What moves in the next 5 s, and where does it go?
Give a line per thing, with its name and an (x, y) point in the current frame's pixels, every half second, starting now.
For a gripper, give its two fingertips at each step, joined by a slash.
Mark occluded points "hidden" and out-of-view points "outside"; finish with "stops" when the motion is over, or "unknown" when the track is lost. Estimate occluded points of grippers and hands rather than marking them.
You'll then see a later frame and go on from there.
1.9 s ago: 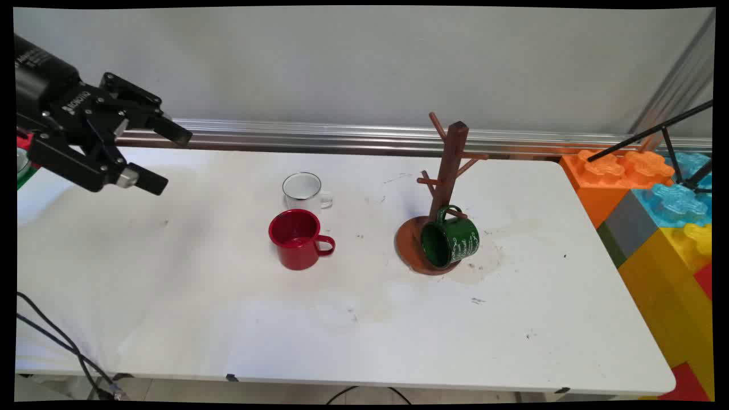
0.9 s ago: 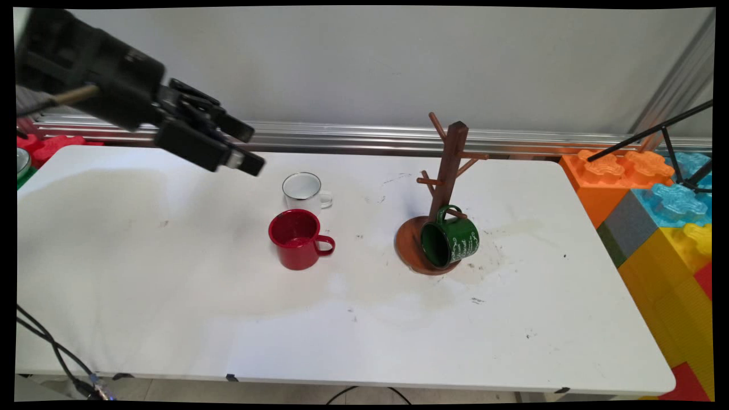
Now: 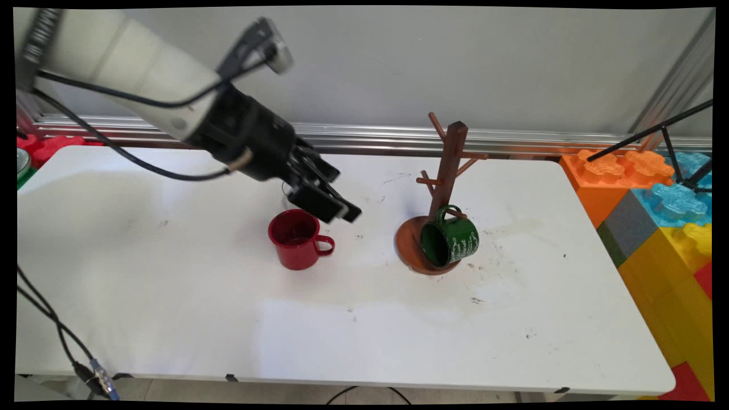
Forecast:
black two-finger gripper: (358, 215)/(336, 175) (387, 241)/(366, 200) (415, 262)/(395, 222) (430, 265)/(410, 228) (440, 268)/(420, 232) (444, 271)/(427, 236) (448, 271)/(432, 236) (455, 272)/(440, 237) (466, 271)/(450, 237) (476, 271)/(460, 237) (484, 270)/(467, 237)

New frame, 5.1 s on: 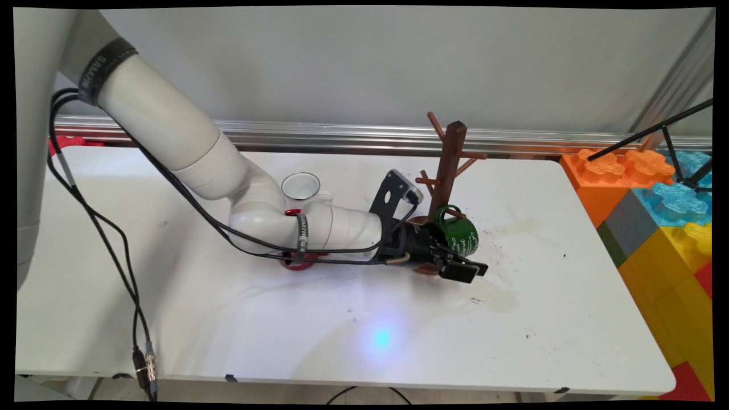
green patterned mug: (451, 238) (459, 239) (461, 240) (469, 244) (474, 249) (468, 256) (457, 261) (439, 259) (417, 251) (367, 251) (326, 258)
black two-finger gripper: (485, 270)/(468, 237) (479, 260)/(475, 252) (475, 260)/(472, 253) (482, 263)/(478, 257) (485, 271)/(482, 264) (476, 280)/(473, 273) (465, 286)/(461, 280) (446, 286)/(443, 279) (420, 281)/(419, 273) (363, 282)/(363, 274) (317, 288)/(317, 281)

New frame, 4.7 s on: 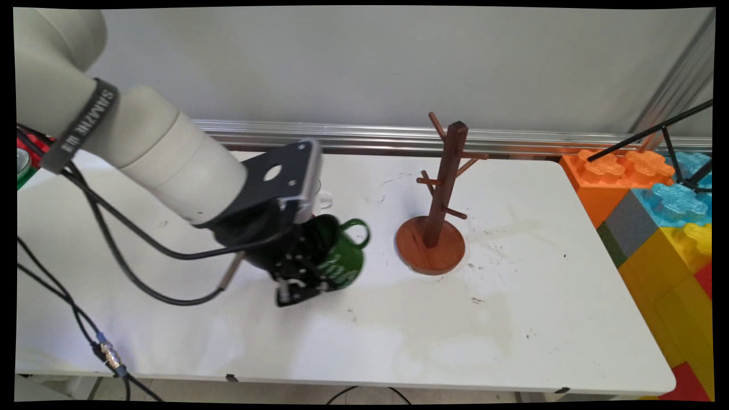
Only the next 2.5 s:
green patterned mug: (336, 253) (317, 263) (298, 273) (281, 283) (285, 292) (289, 301)
black two-finger gripper: (327, 285)/(327, 277) (308, 292)/(309, 284) (289, 299)/(290, 292) (271, 306)/(274, 299) (277, 314)/(279, 308) (282, 323)/(284, 316)

